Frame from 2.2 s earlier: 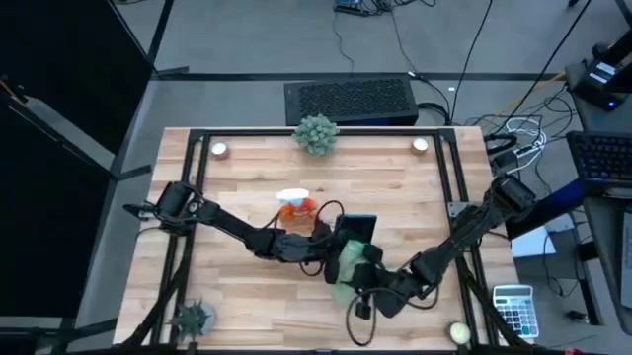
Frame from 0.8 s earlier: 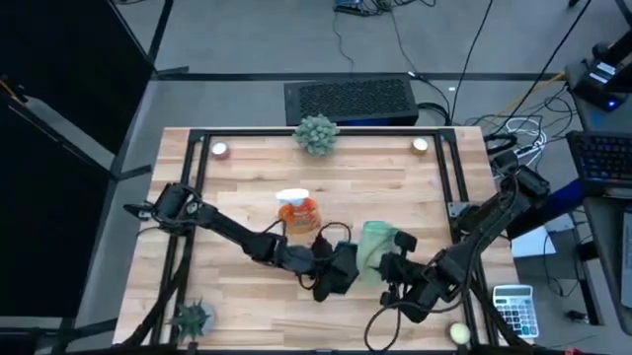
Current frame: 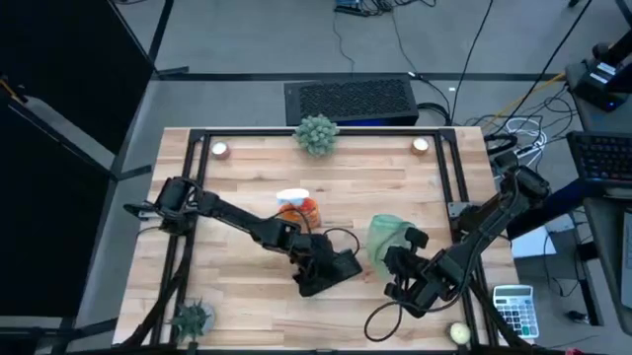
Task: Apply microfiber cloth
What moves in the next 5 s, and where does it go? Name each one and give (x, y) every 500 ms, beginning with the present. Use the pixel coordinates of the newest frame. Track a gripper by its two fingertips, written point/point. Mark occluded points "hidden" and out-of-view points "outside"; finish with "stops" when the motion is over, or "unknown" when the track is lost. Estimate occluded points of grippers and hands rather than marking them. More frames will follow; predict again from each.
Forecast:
green microfiber cloth: (390, 248) (390, 248) (387, 250) (369, 257) (351, 264) (350, 265) (325, 270) (348, 258) (322, 267) (327, 268) (332, 268)
left gripper: (322, 272)/(321, 276) (318, 274)/(317, 278) (314, 275)/(311, 280) stops
right gripper: (384, 257)/(382, 261) (384, 257)/(382, 261) (381, 260)/(379, 264) (365, 263)/(363, 267) (349, 267)/(347, 271) (348, 269)/(346, 273) (324, 269)/(322, 273) (345, 262)/(343, 266) (321, 267)/(319, 271) (327, 268)/(325, 272) (332, 268)/(330, 272)

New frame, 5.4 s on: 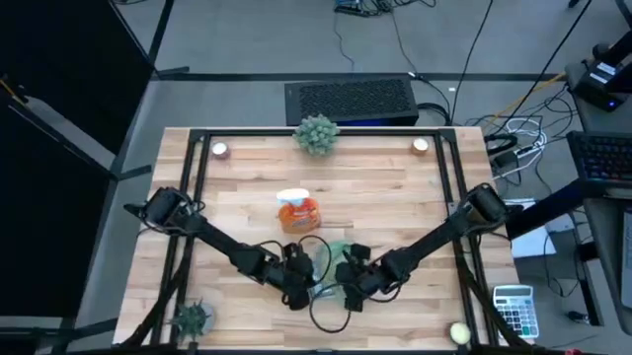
tablet with teal back: (333, 276) (336, 275) (337, 274) (336, 274) (336, 275) (341, 268) (348, 252) (354, 235) (357, 215) (359, 217) (360, 231)
green microfiber cloth: (336, 268) (388, 251) (416, 264) (421, 276) (421, 281) stops
left gripper: (313, 277)/(313, 281) (310, 279)/(312, 286) (303, 274)/(309, 288) (298, 273)/(304, 285) (299, 273)/(303, 283) (304, 271)/(309, 282) (308, 264)/(312, 275) (316, 256)/(319, 266) (336, 231)/(339, 237) (339, 218)/(335, 223) (335, 236)/(334, 245)
right gripper: (337, 268)/(335, 272) (378, 253)/(376, 257) (406, 259)/(401, 272) (384, 263)/(379, 278) (361, 267)/(357, 278) (358, 265)/(355, 269) (362, 249)/(360, 254) (363, 233)/(362, 240) (370, 213)/(372, 219) (372, 216)/(374, 222) (373, 228)/(375, 234)

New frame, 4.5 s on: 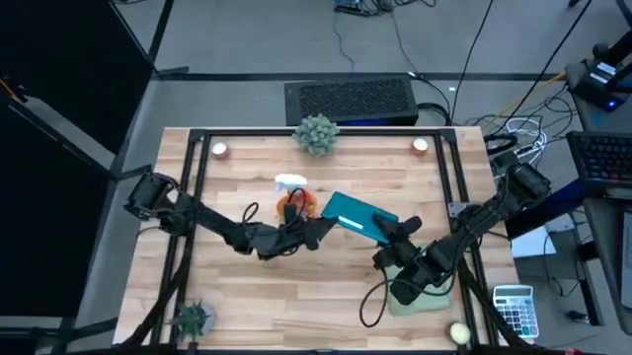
tablet with teal back: (359, 217) (360, 231) (361, 245) (365, 261) (364, 241) (364, 251) (366, 256) (364, 256) (364, 255) (362, 253) (359, 249)
left gripper: (339, 218)/(335, 223) (335, 236)/(334, 245) (331, 254)/(334, 266) (319, 258)/(321, 272) (313, 256)/(316, 265) (327, 256)/(326, 261) (330, 256)/(328, 261) (334, 255)/(331, 260) (332, 254)/(329, 259) (333, 256)/(330, 260) (342, 255)/(337, 259)
right gripper: (372, 216)/(374, 222) (373, 228)/(375, 234) (374, 241)/(375, 246) (375, 256)/(375, 265) (375, 235)/(376, 240) (375, 245)/(376, 249) (376, 249)/(378, 253) (374, 249)/(376, 253) (373, 248)/(375, 252) (372, 246)/(373, 250) (369, 243)/(371, 247)

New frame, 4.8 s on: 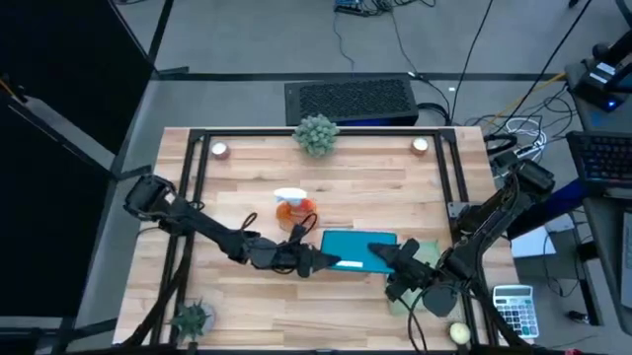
tablet with teal back: (358, 251) (359, 246) (318, 237) (259, 191) (243, 182) (244, 193) (264, 216) (280, 226) (282, 225) (278, 217) (280, 211)
orange spray bottle: (295, 210) (295, 210) (295, 210) (296, 208) (295, 209) (295, 210) (299, 223) (305, 241) (310, 245) stops
left gripper: (342, 258)/(337, 261) (342, 250)/(338, 254) (297, 244)/(294, 247) (242, 201)/(239, 205) (229, 191)/(226, 195) (234, 200)/(231, 203) (256, 221)/(253, 225) (272, 232)/(269, 236) (271, 231)/(268, 235) (266, 223)/(263, 227) (270, 216)/(267, 220)
right gripper: (367, 245)/(369, 248) (370, 242)/(372, 246) (382, 244)/(378, 251) (355, 245)/(351, 259) (339, 213)/(333, 228) (327, 182)/(319, 198) (322, 205)/(315, 220) (325, 233)/(320, 250) (337, 243)/(334, 262) (340, 240)/(337, 266) (330, 232)/(326, 262)

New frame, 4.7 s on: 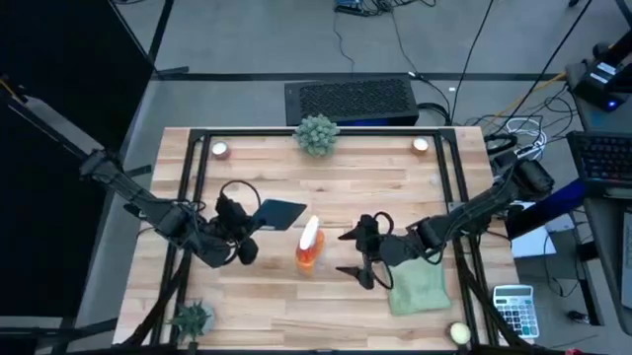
tablet with teal back: (278, 215) (282, 208) (288, 204) (294, 205) (300, 206) (294, 206) (273, 200) (261, 209) (261, 232) (261, 254) (267, 255)
orange spray bottle: (310, 246) (310, 246) (308, 245) (302, 244) (295, 244) (296, 242) (295, 243) (294, 242) (295, 241) (295, 239) (304, 238)
left gripper: (267, 221)/(264, 225) (272, 213)/(269, 217) (276, 209)/(273, 213) (280, 209)/(277, 212) (285, 208)/(282, 212) (278, 211)/(275, 215) (261, 207)/(258, 211) (252, 216)/(249, 220) (252, 238)/(249, 242) (253, 259)/(250, 263) (259, 258)/(256, 262)
right gripper: (338, 238)/(335, 267) (325, 229)/(320, 259) (314, 223)/(307, 253) (305, 221)/(298, 251) (296, 219)/(288, 249) (300, 214)/(294, 245) (307, 213)/(300, 243) (311, 217)/(304, 245) (314, 222)/(306, 249) (317, 227)/(309, 252) (320, 223)/(314, 251)

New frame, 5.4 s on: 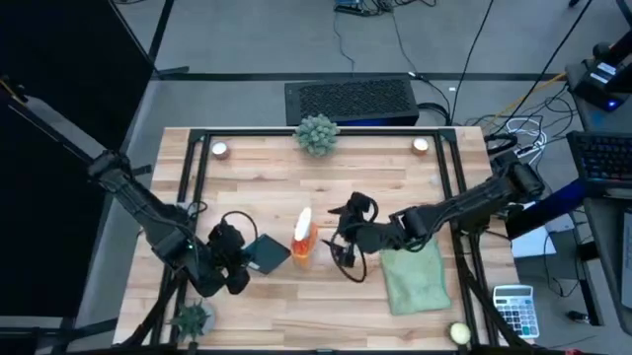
tablet with teal back: (266, 254) (267, 253) (267, 253) (267, 241) (267, 221) (275, 210) (289, 206) (302, 202) (302, 199) stops
orange spray bottle: (304, 239) (304, 239) (304, 238) (304, 237) (303, 237) (303, 237) (304, 237) (304, 238) (314, 238) (326, 238) (335, 235)
left gripper: (256, 257)/(253, 261) (256, 256)/(253, 260) (256, 256)/(253, 260) (257, 244)/(254, 248) (258, 224)/(255, 228) (266, 213)/(263, 217) (278, 207)/(275, 211) (290, 201)/(287, 205) (288, 199)/(285, 203) stops
right gripper: (328, 211)/(322, 240) (328, 210)/(320, 242) (315, 209)/(307, 239) (308, 210)/(299, 240) (305, 211)/(296, 241) (304, 213)/(296, 241) (304, 216)/(298, 240) (305, 218)/(301, 239) (314, 213)/(312, 239) (325, 208)/(324, 238) (336, 210)/(333, 235)

